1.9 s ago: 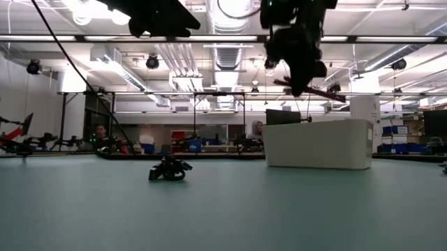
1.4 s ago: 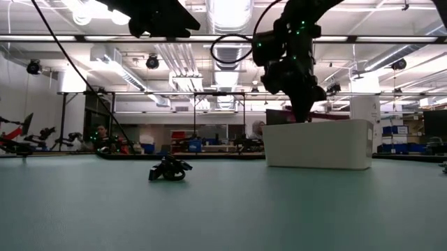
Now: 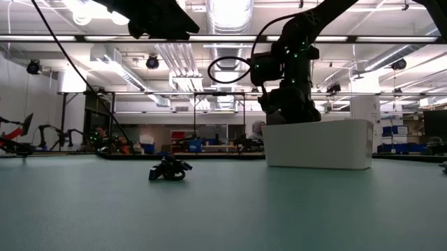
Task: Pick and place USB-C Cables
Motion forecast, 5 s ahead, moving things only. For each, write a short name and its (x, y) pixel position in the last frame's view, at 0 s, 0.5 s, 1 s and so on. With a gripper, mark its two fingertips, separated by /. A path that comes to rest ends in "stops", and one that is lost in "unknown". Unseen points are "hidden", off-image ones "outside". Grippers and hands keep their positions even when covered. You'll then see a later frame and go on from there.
robot's right gripper: (297, 147)/(297, 147) (296, 147)/(297, 148) (296, 137)/(298, 138) (298, 101)/(300, 104) (317, 56)/(319, 61) (390, 75)/(396, 83) outside outside outside outside outside

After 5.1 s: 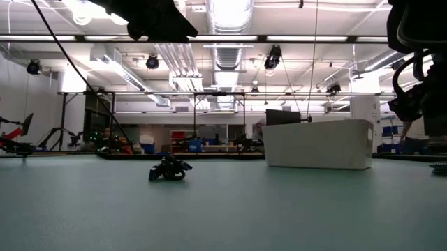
grey braided cable: (441, 168) (439, 167) (434, 148) (423, 106) (406, 83) (378, 76) (362, 85) (347, 93) (337, 99) (331, 104) (325, 113)
robot's right gripper: outside outside outside outside (403, 88)/(403, 89) (353, 84)/(354, 84) (337, 95)/(337, 95) (326, 101)/(326, 101) (320, 105)/(321, 105) (312, 107)/(313, 107) (318, 122)/(318, 122)

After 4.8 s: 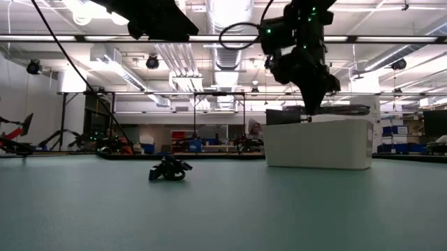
robot's right gripper: (311, 114)/(312, 114) (312, 122)/(312, 122) (309, 126)/(309, 126) (312, 135)/(312, 135) (312, 142)/(312, 142) (310, 144)/(311, 144) (314, 151)/(314, 151) (312, 155)/(313, 154) (312, 155)/(313, 154) (311, 152)/(314, 151) (311, 139)/(314, 138)

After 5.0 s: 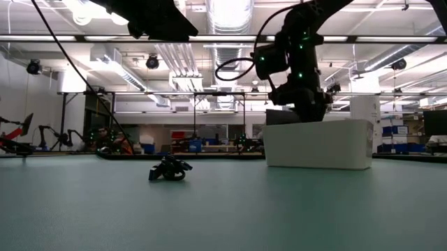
black bundled cable: (170, 169) (170, 169) (170, 169) (170, 169) (170, 169) (170, 169) (170, 169) (164, 169) (154, 168) (159, 153) (228, 90)
robot's left gripper: (188, 37)/(196, 31) (188, 37)/(196, 31) (187, 38)/(197, 29) (191, 56)/(203, 42) (179, 119)/(198, 105) (160, 141)/(183, 137) (163, 160)/(191, 157) (167, 175)/(194, 173) (173, 175)/(185, 175) (186, 162)/(188, 161) (244, 95)/(246, 93)
robot's right gripper: (311, 139)/(314, 138) (301, 102)/(303, 103) (292, 63)/(294, 65) (301, 62)/(302, 64) (303, 53)/(303, 55) (305, 60)/(305, 62) (308, 68)/(308, 69) (307, 67)/(307, 68) (307, 66)/(307, 67) (309, 71)/(309, 72) (301, 42)/(300, 45)

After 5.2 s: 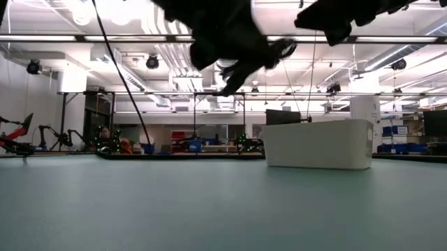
black bundled cable: (255, 65) (260, 29) (253, 7) (248, 3) (243, 6) (241, 7) (241, 8) (238, 10) (242, 14) (259, 24) (277, 34)
robot's left gripper: (274, 60)/(276, 58) (298, 10)/(299, 7) outside outside outside outside outside outside outside outside (215, 6)/outside
robot's right gripper: (298, 20)/(296, 24) outside outside outside outside outside/(243, 2) outside outside outside (250, 7)/(250, 9) (272, 31)/(272, 32)

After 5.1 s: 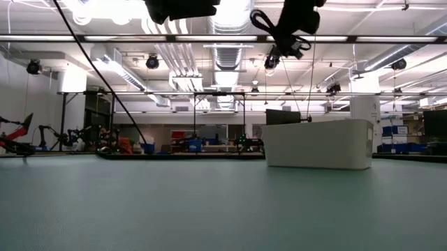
black bundled cable: (281, 36) (306, 65) (315, 90) (315, 109) (316, 111) hidden hidden hidden hidden hidden hidden
robot's left gripper: (215, 9)/outside (214, 9)/outside (214, 13)/(218, 4) (213, 15)/(218, 6) (213, 16)/(218, 7) (213, 16)/(217, 7) (213, 16)/(217, 7) (213, 16)/(217, 7) (213, 16)/(217, 7) outside (122, 14)/(121, 12)
robot's right gripper: (276, 36)/(277, 37) (307, 66)/(308, 67) (313, 93)/(313, 93) (316, 113)/(317, 113) (317, 112)/(318, 113) (316, 119)/(317, 120) (321, 139)/(321, 139) (319, 146)/(319, 146) (310, 142)/(313, 143) (289, 89)/(290, 93) (308, 64)/(308, 64)

